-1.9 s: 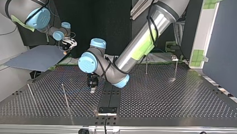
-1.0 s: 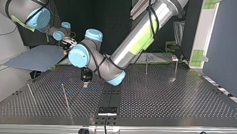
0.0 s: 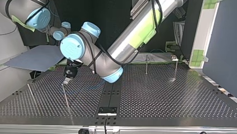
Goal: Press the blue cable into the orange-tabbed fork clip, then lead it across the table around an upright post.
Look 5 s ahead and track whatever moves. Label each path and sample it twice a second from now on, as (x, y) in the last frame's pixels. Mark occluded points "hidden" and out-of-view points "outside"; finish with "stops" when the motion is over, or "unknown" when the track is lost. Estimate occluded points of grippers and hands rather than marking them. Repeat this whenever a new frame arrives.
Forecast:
robot's left gripper: (67, 80) (67, 79) (69, 80) (74, 81) (77, 81) (78, 81) (81, 80) (86, 86) (89, 87) (93, 85) (99, 81)

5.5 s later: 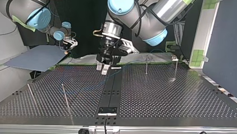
robot's left gripper: (102, 71) (109, 63) (115, 53) (120, 46) (127, 43) (135, 41) stops

